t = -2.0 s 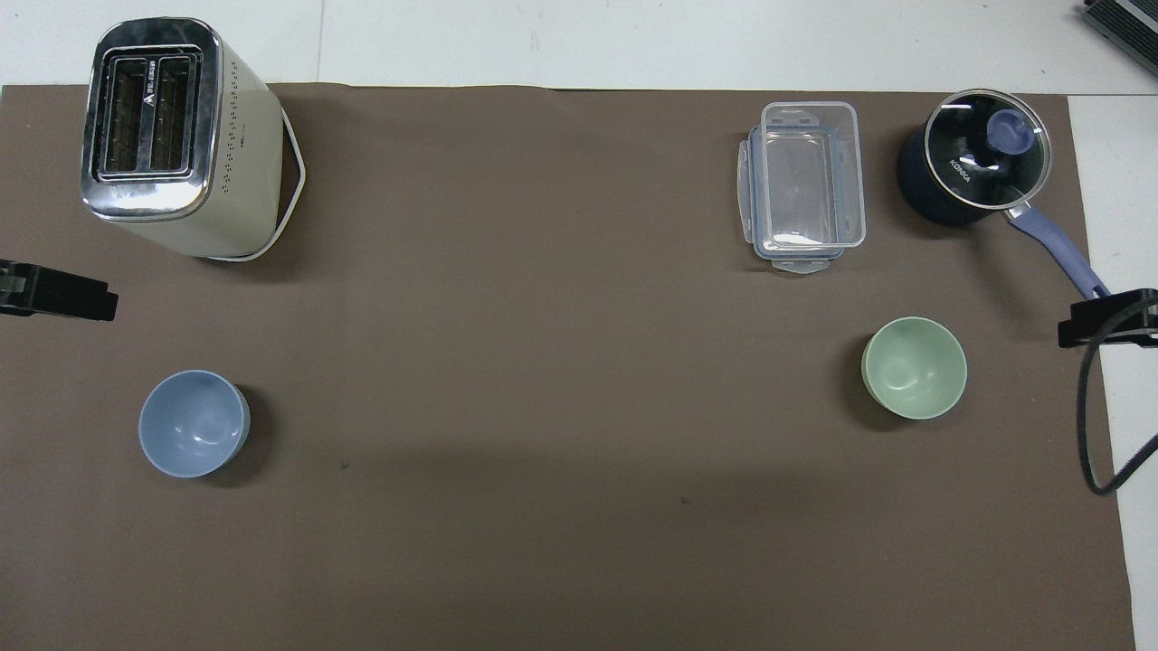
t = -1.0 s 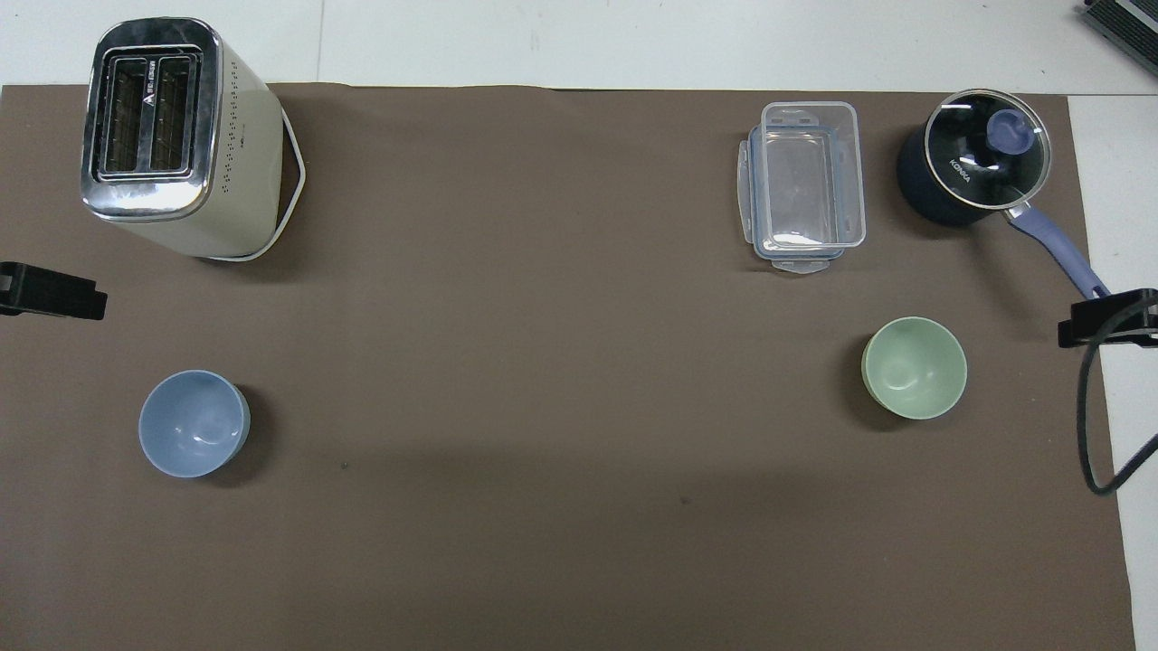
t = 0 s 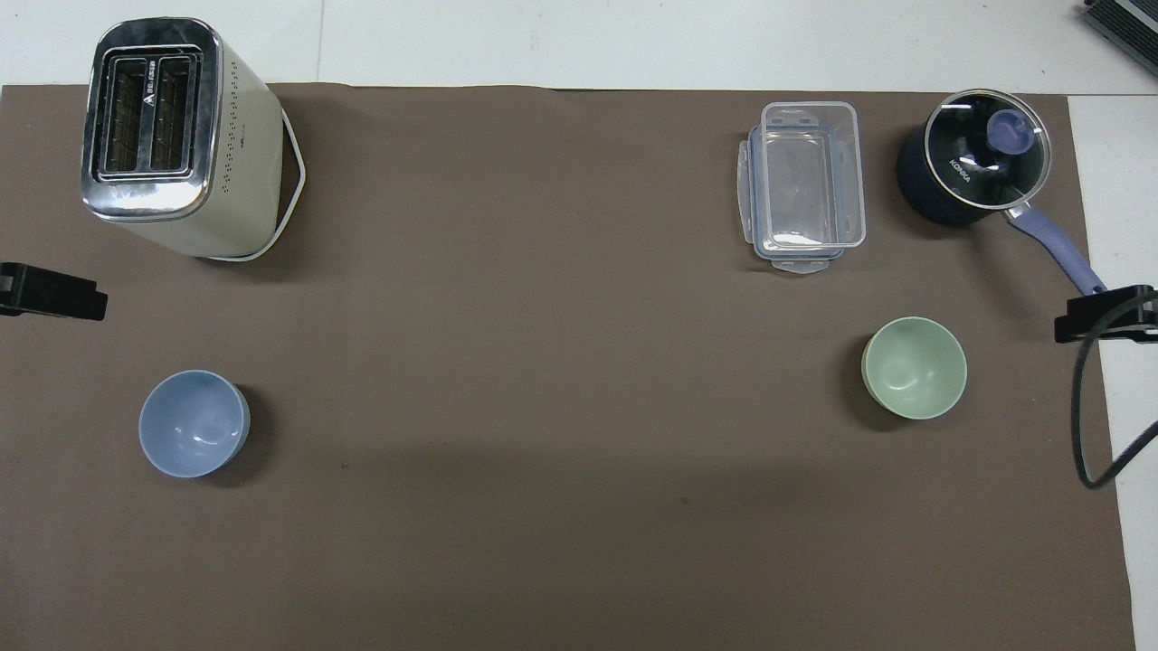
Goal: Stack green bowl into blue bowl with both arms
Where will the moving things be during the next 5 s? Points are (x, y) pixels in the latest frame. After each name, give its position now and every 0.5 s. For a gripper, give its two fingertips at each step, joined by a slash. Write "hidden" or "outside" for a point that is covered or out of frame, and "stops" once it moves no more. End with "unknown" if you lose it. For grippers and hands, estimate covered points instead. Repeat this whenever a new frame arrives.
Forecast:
robot's left gripper: (98, 305)/outside (98, 305)/outside (98, 305)/outside (90, 307)/outside (116, 332)/(11, 324) (168, 382)/(82, 375) (147, 404)/(75, 396) (155, 406)/(92, 401) (171, 406)/(118, 403) (164, 416)/(152, 415) (168, 415)/(166, 415)

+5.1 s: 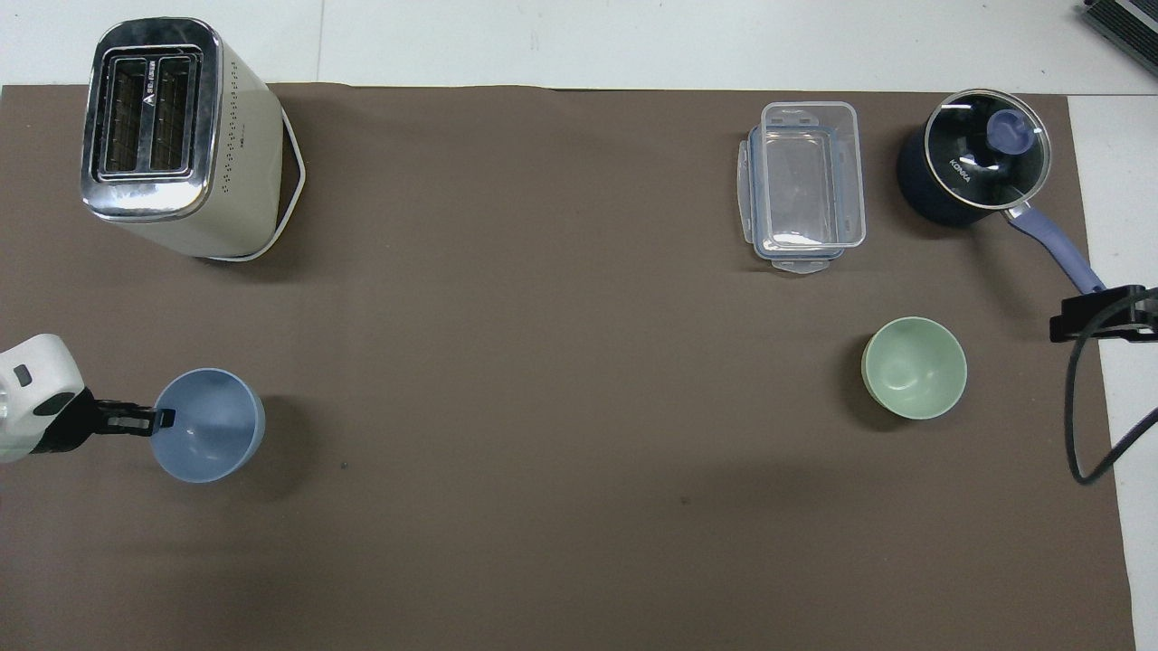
blue bowl: (208, 425) (364, 416) (536, 429) (585, 425) (612, 431) stops
green bowl: (914, 367) (914, 367) (914, 367) (914, 367) (914, 367) (914, 367) (914, 367) (914, 367) (914, 367) (920, 359) (934, 340)
robot's left gripper: (174, 414)/(171, 413) (333, 407)/(330, 407) (493, 425)/(490, 425) (562, 424)/(559, 425) (574, 431)/(568, 432) (585, 410)/(523, 413) (411, 353)/(334, 346) (148, 295)/(48, 279) (111, 271)/(7, 254) (102, 298)/outside (100, 304)/outside
robot's right gripper: outside/(1061, 329) outside/(1059, 331) outside/(1059, 331) outside/(1060, 331) outside/(1058, 333) (1141, 339)/(1046, 326) (1029, 332)/(954, 330) (992, 350)/(930, 356) (978, 361)/(919, 367) (950, 361)/(937, 362) (964, 335)/(962, 335)

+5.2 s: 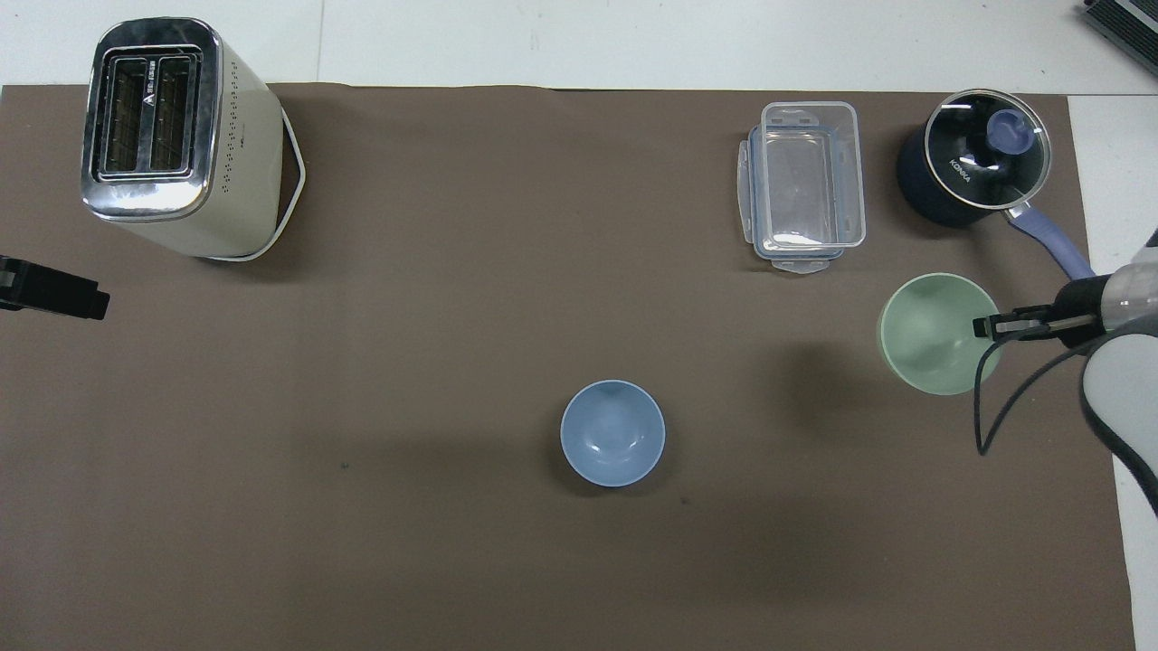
green bowl: (939, 333) (940, 326) (829, 331) (755, 351) (655, 387) (611, 411) (613, 418) (614, 423) stops
robot's right gripper: (985, 325)/(982, 326) (984, 311)/(980, 312) (853, 338)/(849, 338) (726, 376)/(722, 376) (683, 395)/(680, 395) (664, 414)/(661, 414) (668, 419)/(665, 419) stops

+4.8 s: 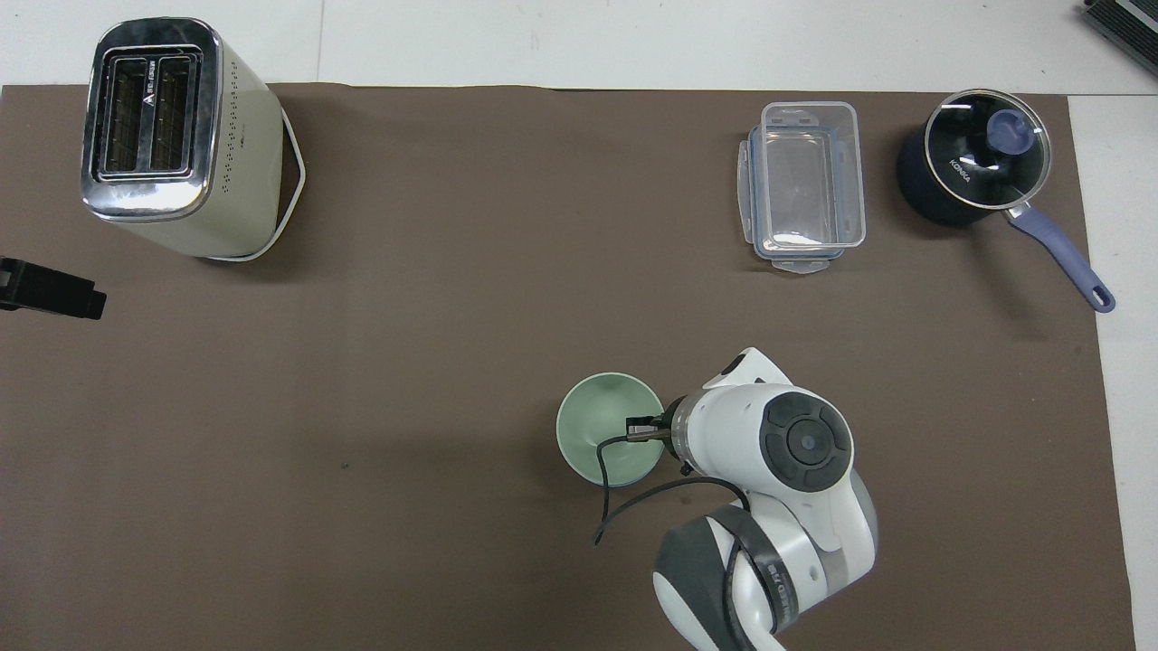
robot's right gripper: (662, 424)/(659, 424) (664, 424)/(657, 424) (665, 424)/(656, 424) (671, 415)/(647, 416) (707, 387)/(647, 387) (827, 325)/(749, 319) (908, 298)/(817, 287) (1021, 294)/(918, 273) outside/(1056, 275) outside/(1090, 319) outside/(1067, 312)

